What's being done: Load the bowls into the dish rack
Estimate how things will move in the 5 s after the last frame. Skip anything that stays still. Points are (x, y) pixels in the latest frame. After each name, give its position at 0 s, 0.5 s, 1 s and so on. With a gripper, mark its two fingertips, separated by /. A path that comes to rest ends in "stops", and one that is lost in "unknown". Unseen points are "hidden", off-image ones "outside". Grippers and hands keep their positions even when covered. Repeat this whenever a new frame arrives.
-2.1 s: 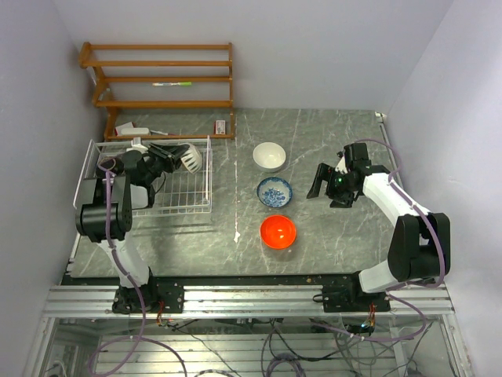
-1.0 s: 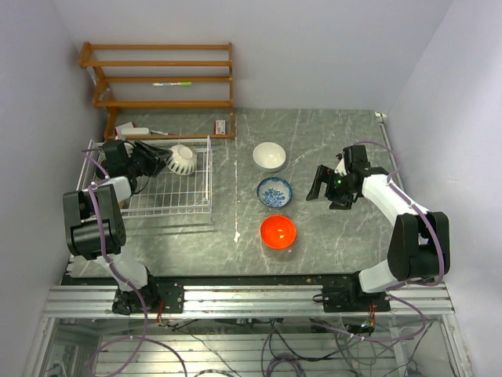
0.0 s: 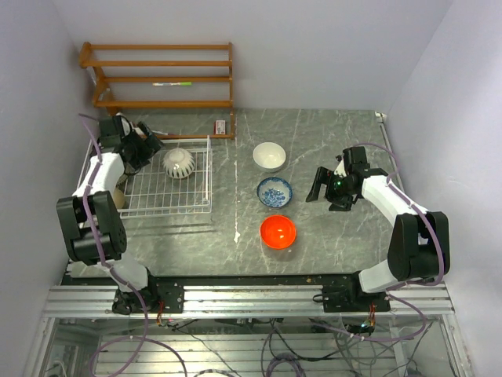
white bowl with dark stripes: (179, 163) (178, 163) (171, 165) (153, 167) (146, 167) stops
plain white bowl: (269, 157) (269, 157) (269, 157) (269, 157) (269, 157) (269, 157) (269, 157) (269, 157) hidden hidden (249, 135)
robot's left gripper: (151, 161)/(167, 147) (177, 157)/(201, 152) (169, 159)/(193, 156) (145, 161)/(169, 158) (138, 161)/(163, 157) (148, 140)/(175, 137) (236, 121)/(260, 128) (282, 156)/(301, 168) (278, 165)/(293, 176) (281, 169)/(281, 169) (278, 151)/(278, 151)
robot's right gripper: (307, 200)/(329, 208) (307, 200)/(329, 208) (307, 203)/(329, 212) (306, 203)/(328, 212) (306, 202)/(328, 211) (307, 199)/(329, 208) (310, 181)/(332, 190) (323, 181)/(345, 193) (322, 183)/(343, 196) stops

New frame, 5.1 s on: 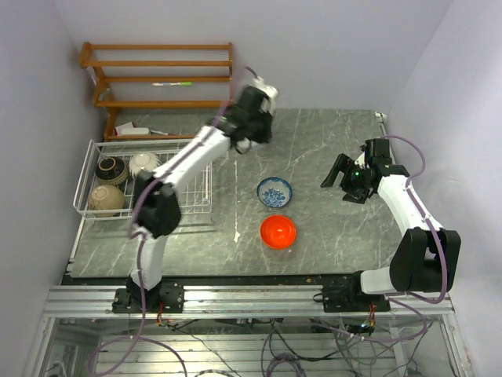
plain white bowl: (249, 135) (185, 141) (193, 170) (190, 182) (176, 189) (178, 184) (185, 175) (186, 174) (183, 179) (178, 180) (175, 180)
robot's left gripper: (270, 136)/(270, 136) (194, 128)/(194, 128) (194, 157)/(194, 157) (191, 167)/(191, 167) (179, 179)/(179, 174) (175, 170)/(175, 170) (180, 159)/(180, 159) (184, 159)/(184, 159) (181, 170)/(180, 169) (172, 177)/(172, 174) (166, 182)/(168, 177)
robot's right gripper: (322, 185)/(343, 197) (319, 189)/(339, 201) (320, 189)/(339, 201) (320, 189)/(339, 201) (320, 190)/(339, 201) (320, 190)/(339, 202) (319, 190)/(339, 202) (319, 193)/(339, 204) stops

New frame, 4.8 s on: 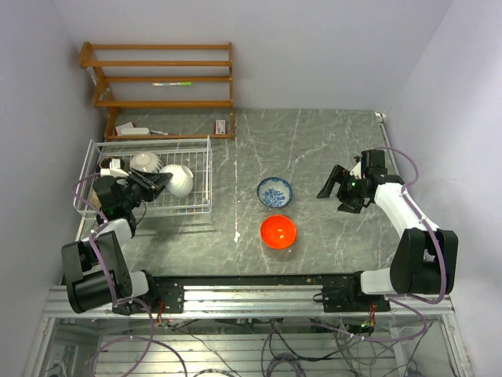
plain white bowl: (177, 181) (172, 179) (169, 183) (167, 187) (167, 188) (167, 188) (167, 188) (158, 195) (147, 200) (143, 202) (141, 203)
robot's left gripper: (168, 180)/(169, 176) (160, 189)/(164, 182) (158, 194)/(162, 187) (148, 197)/(158, 182) (140, 175)/(160, 160) (162, 166)/(188, 160) (171, 179)/(196, 173) (156, 189)/(182, 183) (142, 198)/(168, 191) (137, 182)/(163, 173) (202, 158)/(230, 160)

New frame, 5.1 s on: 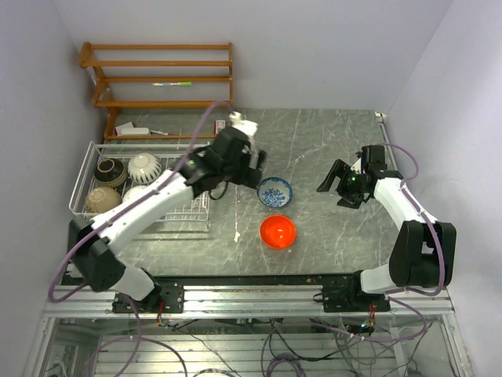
blue floral bowl: (275, 192) (275, 192) (275, 192) hidden hidden (192, 142) (191, 157) (194, 163) (193, 166) (188, 174) (181, 182)
robot's left gripper: (234, 167)/(259, 176) (284, 188)/(300, 203) (282, 198)/(293, 210) (279, 201)/(279, 201) (283, 171)/(283, 171) (200, 132)/(201, 132) (194, 145)/(194, 145) (198, 153)/(198, 153) (195, 158)/(195, 157) (186, 167)/(187, 164) (174, 177)/(177, 167)
robot's right gripper: (318, 190)/(337, 202) (329, 193)/(347, 209) (330, 196)/(347, 213) (329, 198)/(346, 214) (328, 198)/(345, 214) stops

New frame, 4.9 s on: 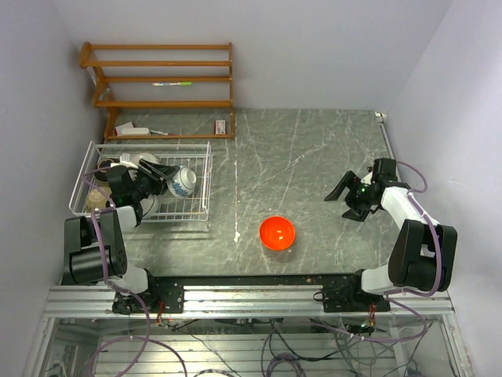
blue floral bowl: (181, 181) (177, 183) (173, 183) (173, 183) (174, 181) (179, 174) (184, 170) (184, 170) hidden hidden (184, 170)
robot's left gripper: (175, 176)/(178, 168) (163, 177)/(171, 163) (147, 171)/(159, 158) (165, 174)/(181, 164) (164, 179)/(184, 170) (168, 173)/(187, 164) (172, 164)/(191, 154) (166, 160)/(190, 152) (250, 190)/(272, 204) (284, 227)/(298, 245) (286, 240)/(294, 250)

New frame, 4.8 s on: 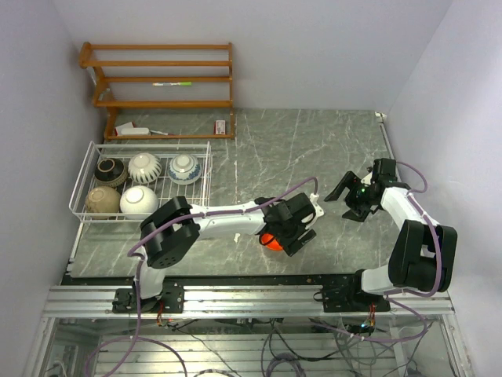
orange bowl: (277, 233) (277, 233) (269, 221) (233, 170) (192, 167) (190, 184) (191, 194) (191, 196) (185, 197) (179, 200) (175, 202)
robot's left gripper: (285, 236)/(296, 252) (284, 245)/(288, 251) (287, 239)/(287, 239) (248, 160)/(248, 160) (190, 159)/(190, 159) (192, 175)/(192, 175) (195, 187)/(195, 187) (195, 187)/(195, 187) (179, 191)/(181, 188) (169, 192)/(173, 187) (156, 187)/(163, 180)

